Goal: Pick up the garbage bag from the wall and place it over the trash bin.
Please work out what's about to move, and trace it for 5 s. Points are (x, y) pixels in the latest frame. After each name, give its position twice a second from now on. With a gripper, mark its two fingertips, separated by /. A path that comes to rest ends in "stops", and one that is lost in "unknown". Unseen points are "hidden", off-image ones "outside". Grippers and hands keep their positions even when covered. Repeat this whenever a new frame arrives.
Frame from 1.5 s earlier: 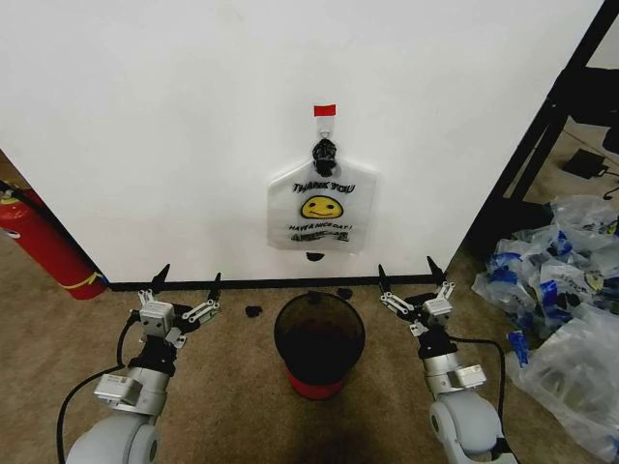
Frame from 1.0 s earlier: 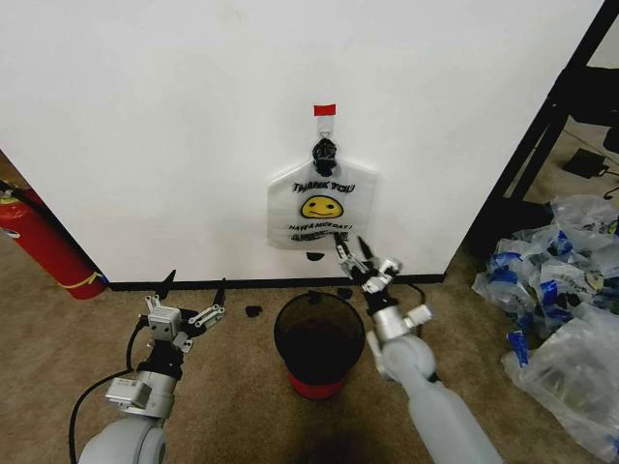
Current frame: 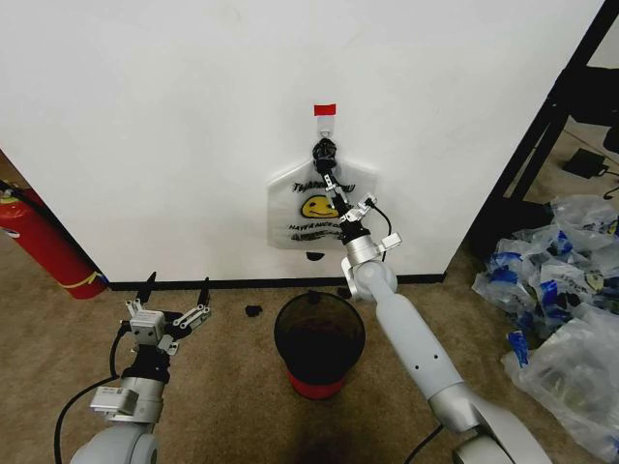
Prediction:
clear smiley plastic bag with blue tape: (322, 207) (322, 207) (322, 207) (324, 206) (335, 215) (343, 231) (347, 234) (345, 231) (351, 225) (344, 227) (327, 235)
robot's right gripper: (332, 174)/(325, 164) (330, 165)/(326, 161) (332, 166)/(332, 166) (338, 223)/(338, 223) (358, 280)/(358, 280) (370, 304)/(370, 305) (374, 307)/(374, 307) (374, 297)/(373, 297) (405, 269)/(397, 286) (419, 299)/(423, 341) (397, 243)/(381, 279)

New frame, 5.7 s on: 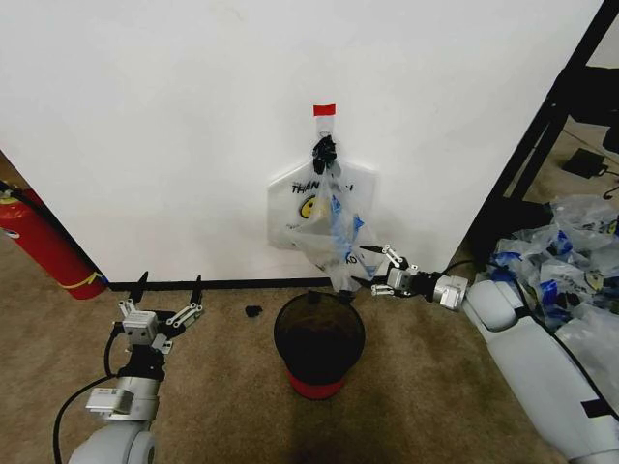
clear smiley plastic bag with blue tape: (335, 234) (338, 232) (337, 224) (334, 221) (331, 225) (327, 228) (327, 228) (330, 227) (335, 228) (322, 235) (308, 263)
robot's left gripper: (147, 274)/(196, 277) (152, 274)/(200, 277) (156, 270)/(203, 274) (220, 226)/(266, 243) (270, 223)/(300, 255) (279, 215)/(304, 246) (288, 211)/(307, 240) (302, 222)/(310, 233) (304, 223)/(304, 224) (263, 250)/(263, 250) (247, 244)/(247, 244)
robot's right gripper: (363, 249)/(356, 276) (379, 247)/(376, 255) (381, 231)/(381, 231) (358, 223)/(358, 223) (355, 223)/(355, 223) (352, 224)/(352, 225) (349, 226)/(349, 226) (353, 224)/(353, 225) (360, 223)/(360, 223) (374, 268)/(374, 268) (367, 288)/(367, 288)

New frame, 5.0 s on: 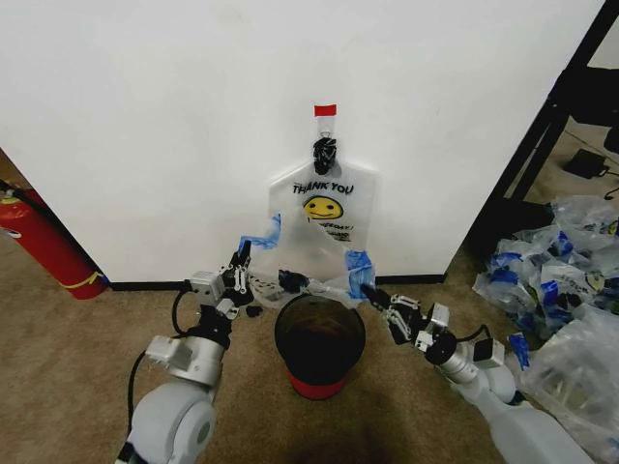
clear smiley plastic bag with blue tape: (308, 263) (324, 251) (327, 288) (324, 308) (318, 323) (320, 348) stops
robot's left gripper: (247, 244)/(247, 244) (257, 245)/(257, 245) (264, 260)/(264, 260) (273, 292)/(274, 292) (266, 314)/(266, 314) (261, 346)/(261, 346) (258, 351)/(258, 351) (259, 360)/(260, 360) (264, 357)/(264, 357) (262, 357)/(262, 357) (260, 362)/(260, 362)
robot's right gripper: (367, 288)/(367, 288) (390, 255)/(390, 255) (386, 263)/(386, 263) (375, 293)/(375, 293) (372, 355)/(372, 356) (386, 401)/(386, 401) (390, 372)/(390, 372) (396, 375)/(396, 375) (396, 373)/(396, 373) (390, 351)/(390, 351) (384, 346)/(383, 346)

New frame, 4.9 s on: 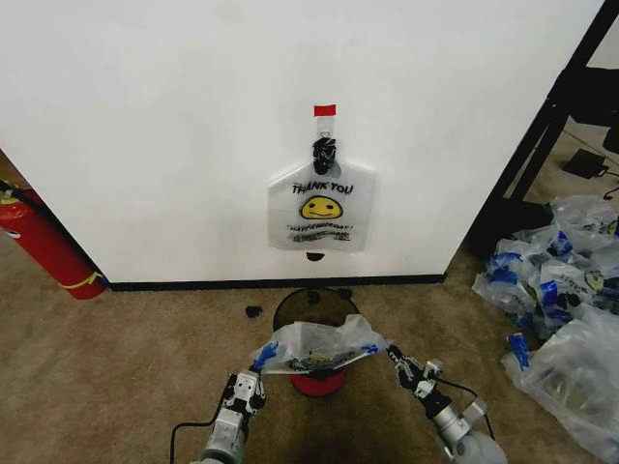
clear smiley plastic bag with blue tape: (321, 348) (326, 354) (329, 358) (329, 358) (329, 358) (330, 358) (331, 359) (346, 341) (323, 342) (307, 344) (321, 355)
black mesh trash bin with red base: (317, 339) (318, 342) (319, 343) (319, 343) (320, 343) (321, 343) (323, 343) (324, 340) (298, 344) (283, 349) (296, 358)
robot's left gripper: (257, 362)/(257, 362) (269, 371)/(280, 376) (244, 362)/(274, 384) (256, 301)/(288, 333) (287, 281)/(314, 299) (294, 295)/(317, 310) (299, 299)/(309, 305) (287, 298)/(289, 298) (263, 323)/(264, 322) (237, 340)/(238, 339) (257, 355)/(258, 354)
robot's right gripper: (386, 342)/(386, 342) (388, 359)/(382, 368) (399, 360)/(398, 393) (397, 305)/(386, 341) (390, 285)/(371, 323) (390, 291)/(370, 328) (393, 291)/(372, 328) (393, 289)/(372, 325) (392, 298)/(371, 329) stops

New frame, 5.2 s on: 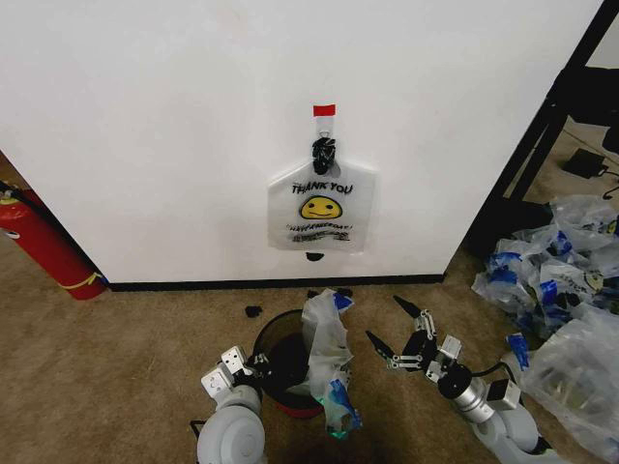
clear smiley plastic bag with blue tape: (327, 360) (327, 360) (327, 360) (325, 358) (324, 356) (322, 354) (320, 351) (315, 349) (312, 348) stops
robot's left gripper: (253, 356)/(262, 351) (243, 306)/(279, 310) (317, 330)/(352, 359) (303, 331)/(333, 351) (310, 337)/(323, 345) (313, 342)/(313, 342) (293, 337)/(293, 337) (279, 342)/(280, 342) (278, 337)/(278, 337) (267, 336)/(267, 336) (269, 345)/(269, 345)
robot's right gripper: (394, 299)/(373, 332) (420, 271)/(392, 291) (444, 262)/(410, 271) (434, 265)/(401, 274) (419, 278)/(386, 289) (368, 306)/(345, 319) (365, 309)/(345, 326) (366, 313)/(346, 329) (366, 312)/(346, 328) (361, 320)/(341, 333) (349, 327)/(328, 335)

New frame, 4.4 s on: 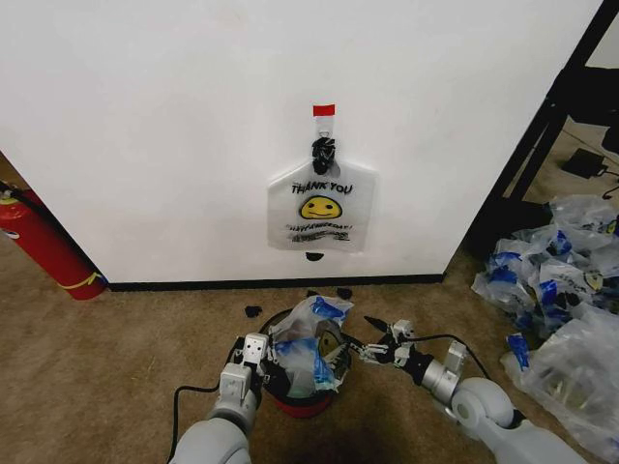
clear smiley plastic bag with blue tape: (309, 347) (309, 348) (310, 349) (311, 350) (315, 342) (318, 335) (319, 327) (322, 320) (324, 317) (323, 321) (321, 328)
black mesh trash bin with red base: (302, 362) (302, 362) (301, 362) (297, 363) (307, 355) (317, 346) (328, 333) (335, 324) (332, 320) (329, 322) (326, 328)
robot's left gripper: (270, 334)/(270, 334) (266, 344)/(266, 344) (272, 348)/(272, 348) (273, 349)/(273, 349) (281, 347)/(281, 347) (271, 327)/(271, 327) (252, 321)/(253, 321) (254, 317)/(254, 317) (260, 305)/(274, 313) (306, 299)/(319, 332) (312, 308)/(311, 325)
robot's right gripper: (364, 318)/(344, 333) (350, 324)/(329, 332) (350, 341)/(330, 348) (333, 345)/(327, 346) (336, 328)/(335, 328) (363, 323)/(362, 323) (372, 309)/(372, 309) (374, 305)/(373, 305) (378, 292)/(377, 292) (365, 295)/(365, 295) (359, 295)/(358, 295)

